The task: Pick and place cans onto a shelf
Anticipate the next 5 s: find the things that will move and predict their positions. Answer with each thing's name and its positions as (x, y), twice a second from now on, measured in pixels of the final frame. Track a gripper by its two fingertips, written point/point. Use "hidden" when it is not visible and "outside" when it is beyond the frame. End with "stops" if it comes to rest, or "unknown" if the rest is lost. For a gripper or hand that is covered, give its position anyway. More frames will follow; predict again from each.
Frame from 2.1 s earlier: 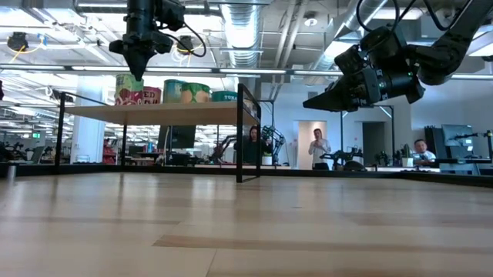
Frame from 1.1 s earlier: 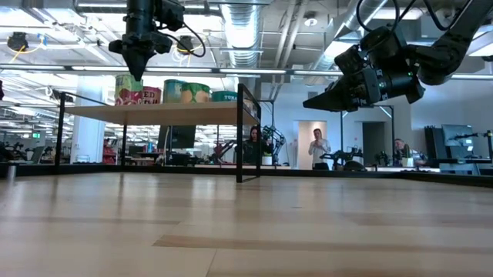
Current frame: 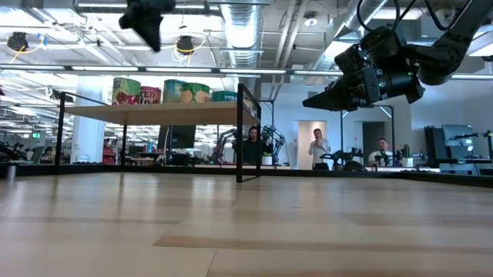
green oranges can: hidden hidden hidden hidden hidden hidden hidden (432, 92) (330, 100) (225, 113) (220, 137)
robot's left gripper: (156, 55)/(157, 54) (204, 41)/(204, 41) (185, 37)/(185, 37) (183, 36)/(183, 36) (181, 43)/(181, 43) (178, 44)/(178, 44) (177, 45)/(177, 45) (177, 47)/(176, 47) (168, 51)/(168, 51) (165, 61)/(164, 61) (163, 68)/(163, 68)
robot's right gripper: (303, 102)/(303, 102) (302, 102)/(301, 102) (332, 100)/(332, 100) (487, 62)/(477, 69) outside outside outside outside (304, 61)/(304, 61) (245, 76)/(245, 76) (245, 106)/(245, 106)

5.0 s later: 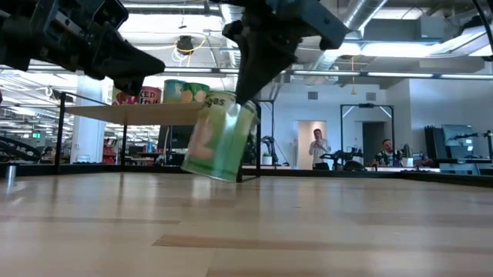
green oranges can: (220, 137) (230, 145) (223, 150) (223, 150) (223, 150) (228, 150) (198, 112) (160, 71) (159, 78) (160, 85) (159, 88)
robot's left gripper: (163, 68)/(163, 68) (163, 68)/(163, 68) (160, 68)/(160, 67) (172, 71)/(172, 71) (201, 86)/(199, 85) (220, 117)/(213, 121) (198, 90)/(198, 90) (152, 35)/(152, 35) (165, 60)/(165, 60) (167, 71)/(167, 71) (168, 71)/(169, 71)
robot's right gripper: (245, 106)/(245, 106) (238, 108)/(236, 107) (254, 52)/(247, 53) (285, 70)/(285, 70) (309, 95)/(309, 95) (318, 104)/(318, 104) (329, 79)/(329, 79) stops

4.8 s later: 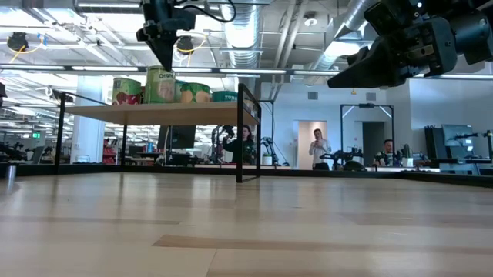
robot's left gripper: (168, 71)/(168, 71) (168, 71)/(169, 71) (177, 46)/(179, 45) (193, 38)/(194, 36) (189, 40)/(187, 37) (183, 43)/(183, 43) (180, 40)/(179, 39) (159, 47)/(159, 46) (143, 46)/(143, 46) (135, 56)/(135, 56) (134, 60)/(133, 60)
robot's right gripper: (331, 82)/(330, 82) (331, 81)/(330, 81) (330, 79)/(329, 79) (328, 73)/(327, 73) (320, 62)/(320, 62) (345, 60)/(344, 60) (368, 60)/(368, 60) (385, 60)/(385, 60) (387, 66)/(386, 66) (379, 78)/(379, 78) (380, 79)/(379, 80)

